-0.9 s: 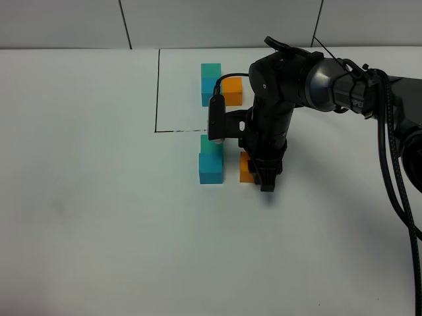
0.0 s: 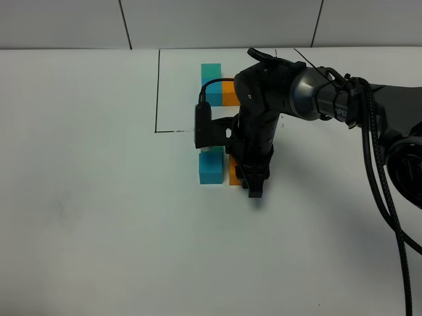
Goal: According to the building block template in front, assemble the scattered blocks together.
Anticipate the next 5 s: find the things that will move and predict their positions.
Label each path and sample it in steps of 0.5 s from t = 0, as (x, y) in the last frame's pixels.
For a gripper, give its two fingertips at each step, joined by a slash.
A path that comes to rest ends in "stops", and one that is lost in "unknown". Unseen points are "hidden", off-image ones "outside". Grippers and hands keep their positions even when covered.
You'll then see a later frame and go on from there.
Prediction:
orange block: (241, 170) (239, 169) (238, 169) (238, 169) (237, 169) (235, 169) (229, 167) stops
black robot gripper: (249, 185)/(247, 163) (247, 185)/(246, 162) (245, 184)/(245, 162) (245, 184)/(244, 162) (245, 184)/(243, 162) (243, 184)/(242, 162) (238, 183)/(236, 161) (237, 183)/(235, 161) (237, 184)/(235, 161) (250, 156)/(257, 144) (317, 117)/(332, 115)

